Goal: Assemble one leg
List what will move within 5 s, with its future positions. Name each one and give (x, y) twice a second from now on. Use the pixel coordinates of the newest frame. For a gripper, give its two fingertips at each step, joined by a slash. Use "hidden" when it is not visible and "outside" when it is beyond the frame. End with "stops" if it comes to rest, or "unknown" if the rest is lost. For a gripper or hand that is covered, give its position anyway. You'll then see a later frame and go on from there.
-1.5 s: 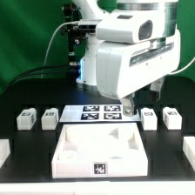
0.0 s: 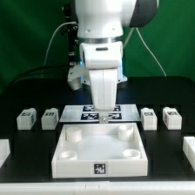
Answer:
white square tabletop: (100, 150) (99, 150) (98, 150) (98, 151) (103, 152) (130, 158) (146, 162) (150, 162) stops
gripper: (105, 121)/(104, 109) (97, 137)/(97, 123) (100, 135)/(101, 126) (100, 131)/(100, 130) (100, 131)/(100, 130) (125, 137)/(125, 136) (139, 143)/(138, 141) (143, 142)/(143, 141) (144, 147)/(141, 137) (144, 150)/(140, 135) (142, 148)/(141, 133)

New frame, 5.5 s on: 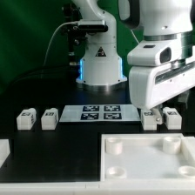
white table leg with markers: (172, 118) (172, 118) (172, 118) (172, 118) (172, 118) (172, 118) (172, 118) (175, 118) (177, 117) (178, 110) (181, 97)
gripper: (159, 124)/(176, 113) (162, 121)/(191, 113) (170, 119)/outside (165, 113)/outside (167, 116)/outside (167, 117)/outside (166, 121)/(193, 119) (172, 120)/(186, 119) (173, 120)/(186, 119) (172, 112)/(186, 110) (168, 74)/(183, 72)

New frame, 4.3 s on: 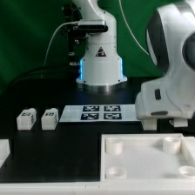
white table leg with markers: (177, 116) (180, 102) (183, 89) (185, 78) (185, 92) (188, 107) (191, 118) (192, 133) (192, 142) (192, 147) (192, 150)
gripper: (173, 120)/(186, 119) (167, 85)/(182, 83) (169, 77)/(184, 75) (176, 64)/(193, 62) (175, 66)/(192, 64) (177, 94)/outside (179, 96)/outside (181, 118)/outside (179, 127)/outside (180, 133)/outside (182, 136)/outside

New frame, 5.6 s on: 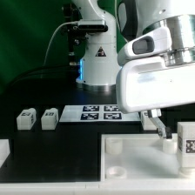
gripper: (172, 138)/outside (171, 138)/outside (170, 135)/outside (172, 136)/outside (177, 142)/outside (182, 141)/outside (177, 145)/outside (178, 142)/(189, 151) (182, 139)/(193, 152) (176, 134)/outside (170, 144)/outside

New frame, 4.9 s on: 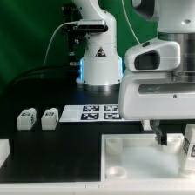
white table leg with markers: (193, 150) (192, 151) (191, 151) (191, 152) (191, 153) (191, 153) (192, 153) (191, 153) (190, 154) stops
gripper: (168, 143)/outside (181, 143)/outside (182, 142)/outside (184, 141)/(191, 150) (179, 131)/outside (173, 144)/outside (184, 144)/outside (182, 141)/outside (183, 139)/(192, 147) (179, 137)/outside (170, 141)/outside

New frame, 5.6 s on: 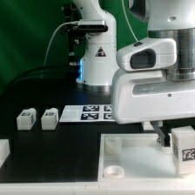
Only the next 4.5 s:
white table leg with markers: (186, 153) (185, 154) (189, 154) (190, 154) (191, 154) (192, 154) (190, 154) (191, 154) stops
gripper: (164, 146)/outside (174, 143)/(193, 145) (183, 141)/(193, 148) (191, 139)/outside (179, 137)/outside (173, 143)/outside (182, 145)/outside (188, 140)/outside (192, 141)/(193, 151) (181, 142)/outside

